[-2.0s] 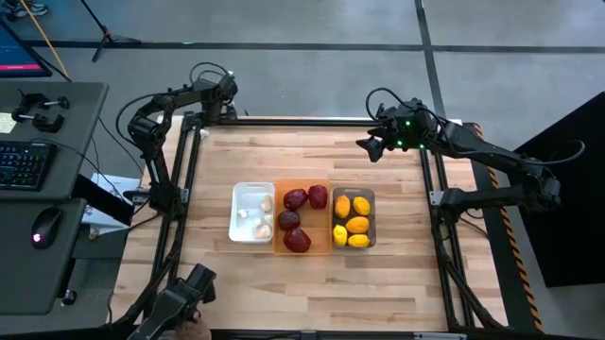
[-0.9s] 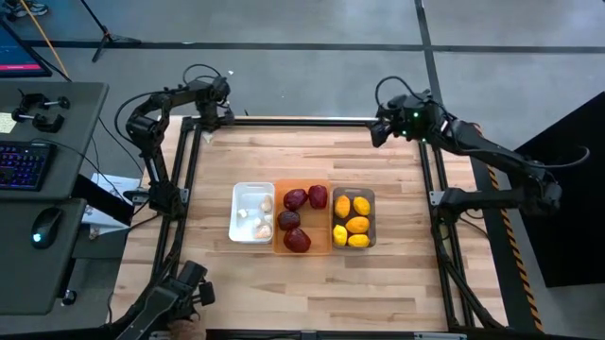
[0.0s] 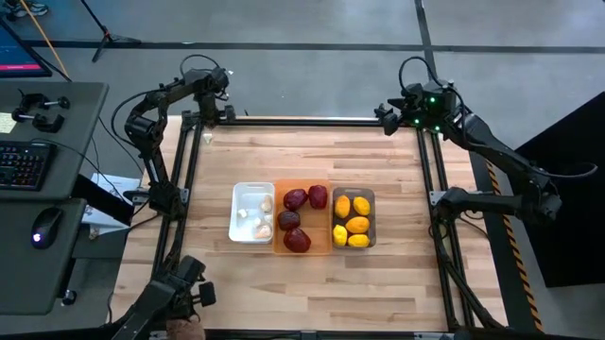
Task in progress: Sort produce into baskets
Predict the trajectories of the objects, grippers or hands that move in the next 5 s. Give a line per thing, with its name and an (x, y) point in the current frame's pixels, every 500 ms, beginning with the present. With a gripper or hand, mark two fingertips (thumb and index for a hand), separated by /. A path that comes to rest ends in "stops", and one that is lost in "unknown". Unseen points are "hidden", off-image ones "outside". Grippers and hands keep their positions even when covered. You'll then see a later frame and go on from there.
small white garlic clove: (208, 138) hidden hidden hidden hidden hidden (233, 146) (233, 148) (241, 159) (244, 163) (246, 165)
hand on the left: (196, 316)/(180, 314) outside outside (217, 334)/(204, 333) outside outside outside outside outside outside outside
robot's left gripper: (211, 129)/(211, 129) (206, 124)/(206, 124) (204, 136)/(204, 136) (201, 132)/(201, 132) (208, 138)/(208, 138) (216, 137)/(216, 137) (217, 132)/(217, 132) (229, 138)/(229, 138) (239, 148)/(239, 148) (247, 127)/(247, 127) (243, 148)/(252, 150)

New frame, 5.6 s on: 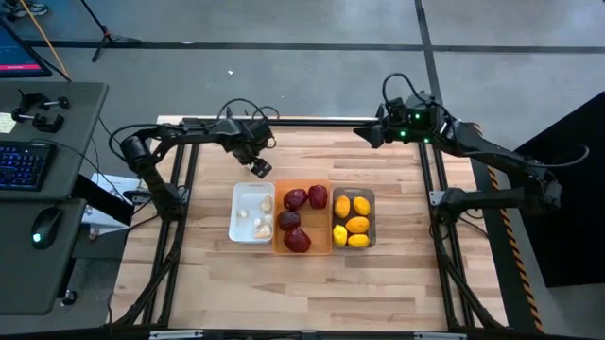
small white garlic clove: (249, 167) hidden hidden hidden hidden hidden hidden (255, 204) stops
robot's left gripper: (250, 160)/(260, 169) (245, 155)/(254, 165) (241, 159)/(251, 168) (244, 161)/(245, 162) (263, 163)/(265, 165) (253, 197)/(260, 205) (252, 166)/(256, 171) (247, 169)/(247, 169) (239, 173)/(239, 173) (240, 181)/(240, 181) (241, 183)/(241, 183)
robot's right gripper: (354, 130)/(363, 125) (353, 132)/(363, 128) (355, 138)/(366, 133) (357, 142)/(368, 136) (360, 149)/(370, 141) (360, 152)/(370, 144) (358, 164)/(365, 155) (366, 174)/(366, 173) (375, 178)/(375, 178) (385, 187)/(385, 187) (379, 203)/(379, 203)

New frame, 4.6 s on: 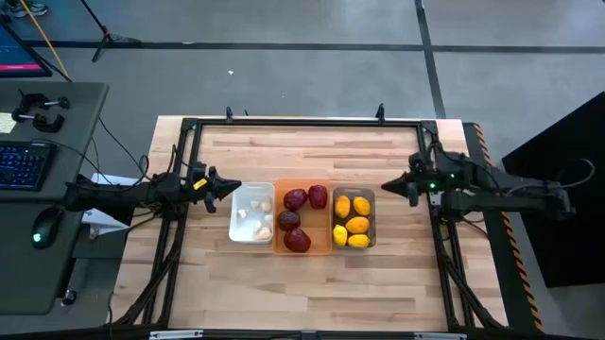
robot's right gripper: (382, 188)/(382, 188) (381, 204)/(381, 204) (388, 205)/(388, 205) (380, 206)/(380, 206) stops

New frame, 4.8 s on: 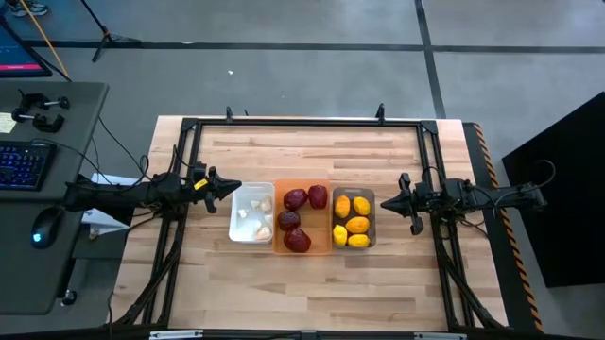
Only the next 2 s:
hand on the left: outside (2, 286)/(11, 290) (13, 267)/(25, 269) (26, 243)/(42, 243) (40, 218)/(59, 217)

